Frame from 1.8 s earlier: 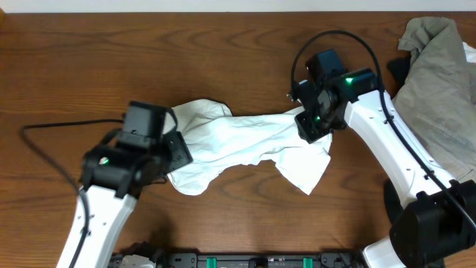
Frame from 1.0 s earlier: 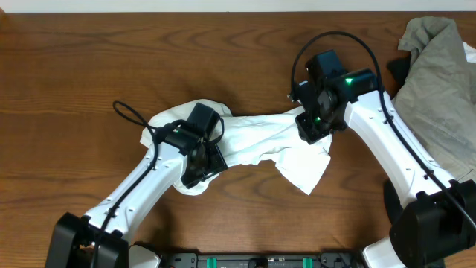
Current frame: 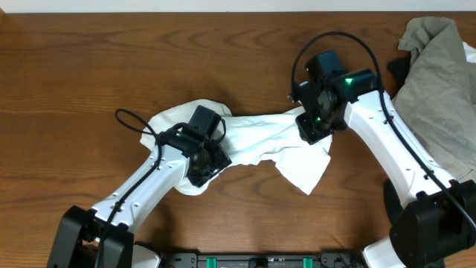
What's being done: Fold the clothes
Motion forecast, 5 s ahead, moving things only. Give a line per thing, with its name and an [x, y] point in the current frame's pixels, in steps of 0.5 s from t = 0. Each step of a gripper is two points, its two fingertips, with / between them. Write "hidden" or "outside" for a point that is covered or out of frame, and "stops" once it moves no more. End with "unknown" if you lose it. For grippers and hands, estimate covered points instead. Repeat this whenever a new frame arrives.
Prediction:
white t-shirt: [232, 141] [233, 141] [238, 140] [239, 140] [238, 139] [236, 138] [231, 141] [222, 147] stops
robot's left gripper: [209, 176]/[226, 164] [212, 164]/[213, 163] [183, 123]/[184, 122] [182, 106]/[183, 106] [178, 98]/[179, 98] [175, 102]/[176, 102] [150, 103]/[151, 103] stops
robot's right gripper: [302, 137]/[314, 131] [302, 137]/[314, 131] [302, 139]/[314, 133] [275, 161]/[285, 152] [249, 148]/[261, 137] [264, 146]/[266, 145] [325, 122]/[330, 120] [273, 142]/[282, 134] [218, 167]/[229, 155] [208, 180]/[220, 167] [223, 160]/[224, 159]

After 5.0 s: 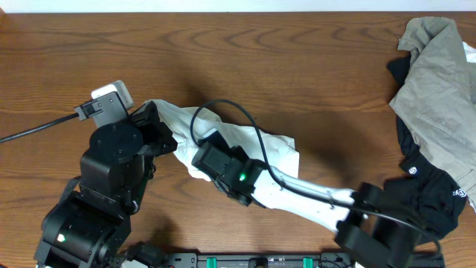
white t-shirt: [222, 147] [222, 149] [251, 149] [265, 132] [248, 113] stops
robot's left gripper: [152, 104]/[153, 103] [152, 105]/[153, 105] [136, 117]/[137, 116] [168, 70]/[168, 69] [156, 37]/[167, 33] [162, 107]/[181, 103] [168, 123]/[186, 120] [170, 118]/[188, 115] stops
robot's right gripper: [223, 160]/[224, 159] [272, 139]/[272, 139] [352, 157]/[352, 157] [360, 88]/[362, 87] [380, 92]/[402, 91] [326, 108]/[346, 101] [310, 132]/[327, 127] [279, 93]/[293, 87] [269, 102]/[282, 96] [271, 97]/[284, 91] [271, 96]/[282, 91]

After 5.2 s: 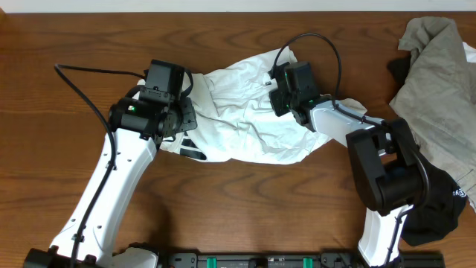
robot's left gripper: [170, 118]/[188, 115] [170, 118]/[188, 115] [170, 119]/[188, 115] [170, 119]/[188, 115] [170, 119]/[188, 115] [170, 119]/[188, 115] [170, 119]/[188, 115] [160, 115]/[186, 108] [172, 99]/[196, 93] [180, 74]/[202, 74] [184, 78]/[205, 81]
robot's right gripper: [271, 95]/[281, 91] [277, 94]/[277, 94] [290, 83]/[290, 83] [294, 88]/[294, 88] [293, 90]/[293, 90] [299, 89]/[301, 88] [305, 98]/[305, 98] [324, 97]/[324, 97] [338, 112]/[338, 112] stops

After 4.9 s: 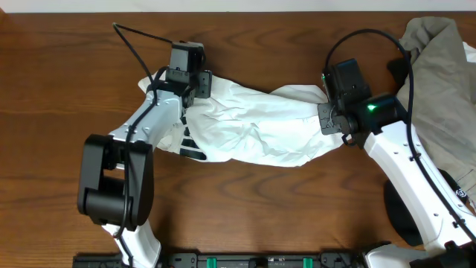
white t-shirt: [245, 120] [245, 120] [245, 120] [245, 119] [246, 112] [235, 127] [234, 141] [255, 118] [266, 46] [262, 53] [265, 92]
robot's left gripper: [184, 77]/[205, 79] [183, 83]/[203, 87] [190, 87]/[191, 87] [186, 69]/[187, 70] [137, 55]/[138, 55] [93, 84]/[95, 84] [50, 101]/[52, 101] outside outside [164, 87]/[165, 87] [206, 130]/[207, 130]
robot's right gripper: [338, 114]/[338, 114] [338, 114]/[338, 114] [338, 114]/[338, 114] [337, 111]/[337, 111] [364, 92]/[364, 92] [398, 92]/[398, 92] [457, 89]/[457, 89] [390, 31]/[390, 31] outside [406, 82]/[406, 82] [396, 113]/[396, 113]

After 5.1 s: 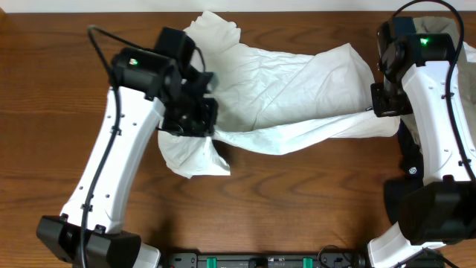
white t-shirt: [266, 98] [262, 107] [262, 107] [262, 107] [261, 107] [256, 104] stops
robot's left gripper: [213, 134]/[215, 134] [172, 139]/[189, 138] [168, 163]/[182, 158] [178, 179]/[189, 173] [170, 171]/[182, 166] [140, 165]/[152, 157] [133, 132]/[146, 124] [159, 166]/[173, 157] [166, 165]/[179, 156] [165, 169]/[178, 160] [170, 166]/[183, 158]

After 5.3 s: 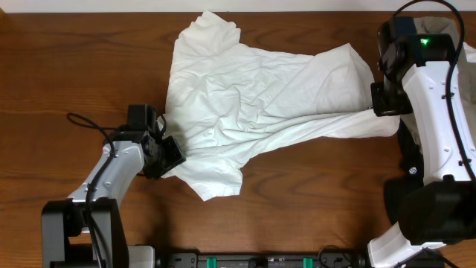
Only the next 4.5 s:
white t-shirt: [257, 104] [257, 104] [257, 104] [257, 104] [253, 109] [242, 121] [227, 168] [241, 113] [254, 62] [257, 33]
robot's left gripper: [171, 166]/[184, 158] [171, 168]/[182, 162] [171, 169]/[181, 163] [176, 168]/[177, 167] [165, 146]/[166, 146] [127, 105]/[128, 105] [75, 121]/[77, 121] [129, 20]/[130, 20] outside [139, 45]/[140, 45]
robot's right gripper: [397, 112]/[397, 112] [397, 112]/[397, 112] [397, 113]/[397, 113] [397, 112]/[397, 112] [391, 108]/[391, 108] [416, 98]/[416, 98] outside [398, 43]/[398, 43] outside [433, 58]/[433, 58]

